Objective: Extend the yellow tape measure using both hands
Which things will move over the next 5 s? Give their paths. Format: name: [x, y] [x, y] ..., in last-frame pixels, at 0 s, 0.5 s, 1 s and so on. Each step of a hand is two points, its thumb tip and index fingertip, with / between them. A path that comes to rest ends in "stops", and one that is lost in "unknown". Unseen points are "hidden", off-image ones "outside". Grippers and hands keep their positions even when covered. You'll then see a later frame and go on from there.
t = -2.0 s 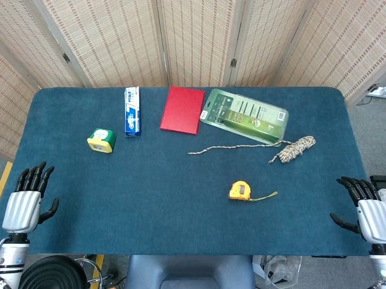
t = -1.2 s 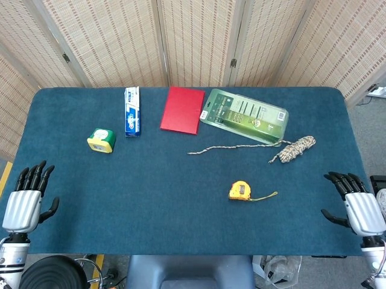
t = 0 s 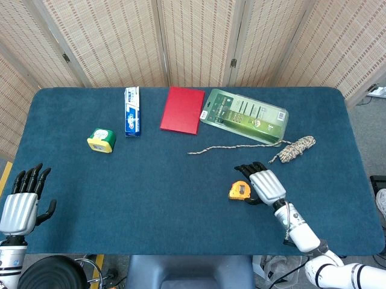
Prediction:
yellow tape measure: [241, 191] [241, 191] [241, 190] [240, 189] [240, 189] [236, 187] [222, 179] [204, 171] [186, 165] [175, 159] [167, 157]
left robot hand: [54, 200]/[50, 169] [52, 201]/[47, 169] [51, 201]/[47, 169] [51, 201]/[47, 170] [51, 201]/[46, 170] [57, 195]/[54, 164] [76, 181]/[73, 149] [101, 173]/[96, 138] [123, 169]/[117, 135] [142, 166]/[136, 133] [150, 166]/[144, 134]
right robot hand: [245, 199]/[235, 168] [237, 202]/[226, 172] [239, 200]/[229, 170] [240, 200]/[230, 174] [241, 199]/[232, 178] [237, 197]/[229, 178] [224, 189]/[215, 169] [205, 181]/[197, 161] [187, 176]/[179, 155] [175, 170]/[168, 149] [167, 168]/[162, 148]

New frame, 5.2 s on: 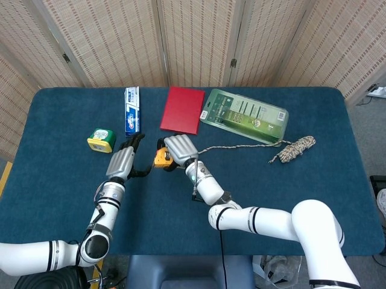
yellow tape measure: [164, 158] [159, 158] [158, 157] [157, 157] [158, 158] [159, 159] [160, 158] [162, 157] [163, 157] [171, 155] [189, 152]
left robot hand: [151, 167]/[144, 135] [148, 165]/[144, 137] [150, 167]/[145, 138] [152, 168]/[146, 138] [151, 167]/[145, 138] [148, 165]/[141, 137] [144, 162]/[138, 137] [142, 160]/[143, 150] [141, 159]/[142, 156] [133, 157]/[134, 155] [119, 155]/[120, 153]
right robot hand: [164, 169]/[159, 148] [159, 169]/[153, 149] [158, 168]/[152, 148] [157, 168]/[152, 148] [158, 169]/[153, 149] [160, 169]/[154, 149] [161, 169]/[156, 149] [162, 168]/[157, 148] [164, 167]/[159, 148] [171, 166]/[166, 146] [190, 163]/[185, 142]

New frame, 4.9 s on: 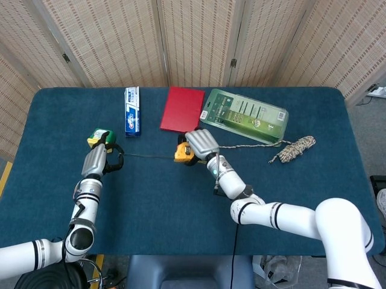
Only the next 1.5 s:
yellow tape measure: [185, 152] [209, 150] [222, 148] [230, 148]
left robot hand: [122, 155]/[123, 153] [107, 155]/[109, 153] [101, 156]/[102, 153] [96, 156]/[98, 154]
right robot hand: [185, 163]/[180, 143] [209, 161]/[204, 140] [222, 160]/[217, 138] [230, 159]/[225, 137]

